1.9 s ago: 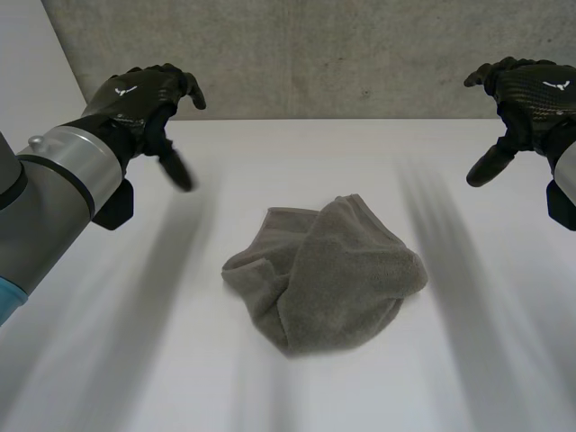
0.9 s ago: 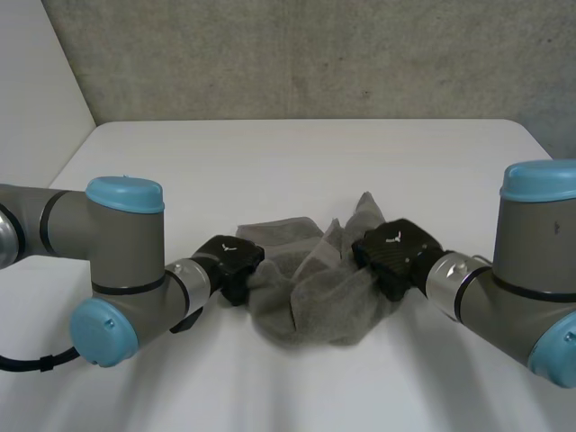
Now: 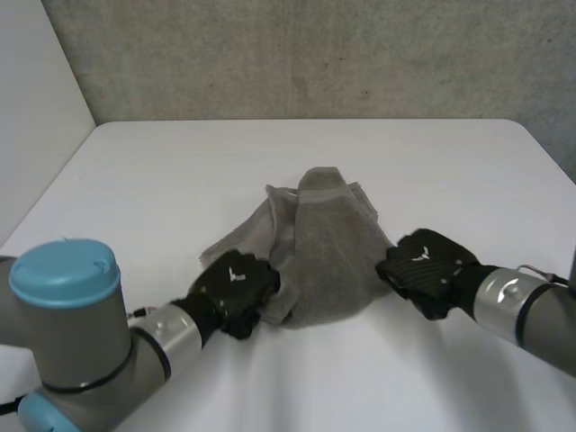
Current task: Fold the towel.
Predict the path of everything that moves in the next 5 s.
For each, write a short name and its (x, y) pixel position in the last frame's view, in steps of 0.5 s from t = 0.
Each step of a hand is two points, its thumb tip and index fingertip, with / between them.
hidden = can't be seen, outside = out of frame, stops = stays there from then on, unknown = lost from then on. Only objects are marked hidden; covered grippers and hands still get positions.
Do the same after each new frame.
gray towel: (306, 254) (298, 257) (290, 260) (288, 262) (288, 262) (292, 260) (304, 268) (301, 270) (320, 266) (373, 300) (376, 301)
left robot hand: (249, 331)/(276, 284) (238, 352)/(269, 297) (226, 372)/(262, 309) (223, 359)/(262, 298) (226, 346)/(256, 292) (226, 309)/(243, 267) (231, 330)/(249, 298) (230, 336)/(247, 308) (230, 337)/(247, 304) (230, 338)/(248, 306) (237, 346)/(257, 294)
right robot hand: (416, 306)/(381, 273) (360, 295)/(323, 258) (304, 284)/(265, 244) (300, 282)/(264, 252) (297, 275)/(270, 250) (396, 307)/(364, 272) (382, 287)/(328, 236) (325, 272)/(289, 225) (388, 247)/(367, 221) (472, 359)/(428, 284) (436, 291)/(382, 229)

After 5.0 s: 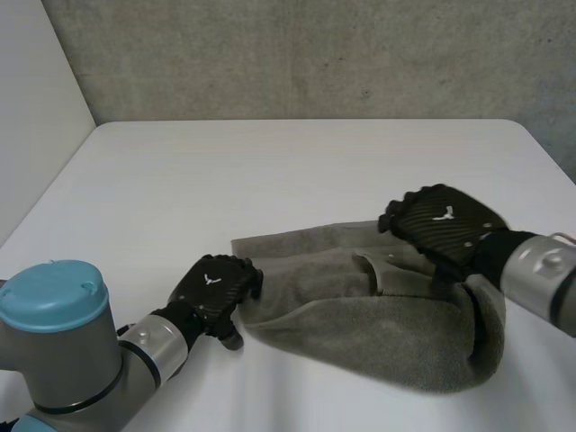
gray towel: (376, 301) (377, 301) (386, 299) (354, 159) (321, 107) (308, 174) (298, 217) (295, 223) stops
left robot hand: (237, 346)/(257, 294) (250, 346)/(269, 305) (267, 337)/(283, 304) outside outside outside (184, 256)/(192, 228) (172, 276)/(184, 239) (155, 297)/(173, 246) (157, 281)/(173, 234) (163, 269)/(172, 241)
right robot hand: (436, 291)/(382, 229) (402, 286)/(367, 252) (402, 255)/(375, 232) outside outside outside (449, 275)/(431, 249) (465, 268)/(449, 244) (470, 267)/(456, 243) (466, 272)/(453, 248) (464, 273)/(451, 249)

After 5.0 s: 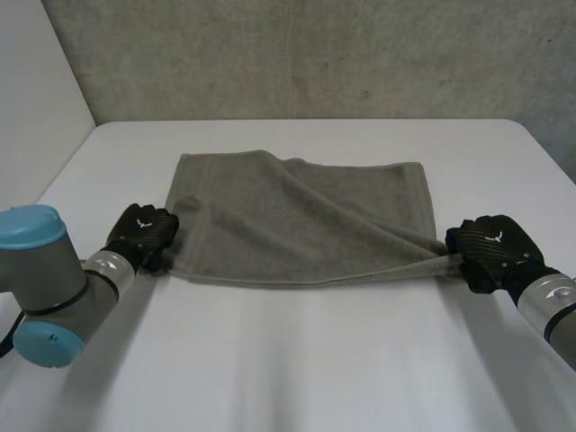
gray towel: (297, 222) (304, 207) (304, 228) (300, 233) (293, 229) (289, 224) (291, 219) (291, 220) (292, 222) (296, 223) (302, 220)
left robot hand: (163, 269)/(172, 241) (145, 212)/(148, 193) (127, 161)/(133, 141) (121, 168)/(128, 148) (123, 214)/(129, 196) (125, 249)/(130, 232) (126, 244)/(129, 226) (128, 246)/(132, 229) (130, 248)/(134, 231) (127, 235)/(131, 219) (112, 170)/(119, 151)
right robot hand: (464, 273)/(451, 249) (482, 238)/(468, 212) (479, 193)/(457, 166) (460, 205)/(436, 179) (431, 256)/(407, 232) (416, 296)/(392, 271) (447, 292)/(423, 260) (450, 288)/(426, 256) (458, 282)/(436, 253) (475, 260)/(458, 236) (525, 183)/(511, 160)

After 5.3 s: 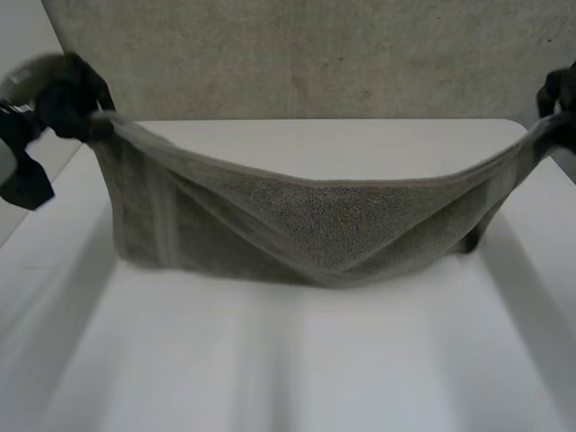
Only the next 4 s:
gray towel: (306, 218) (301, 166) (298, 153) (305, 232) (321, 239) (323, 237) (326, 234) (323, 238) (322, 239)
left robot hand: (103, 131)/(111, 111) (113, 51)/(122, 32) (109, 104)/(114, 89) (112, 228)/(118, 211) (113, 219)/(119, 200) (135, 213)/(140, 196) (157, 207)/(161, 192) (165, 205)/(171, 160) (163, 248)/(170, 198)
right robot hand: (554, 137)/(544, 114) (523, 38)/(512, 13) (505, 107)/(487, 87) (500, 220)/(482, 203) outside outside (488, 193)/(477, 167) (479, 186)/(467, 133) (494, 249)/(470, 189)

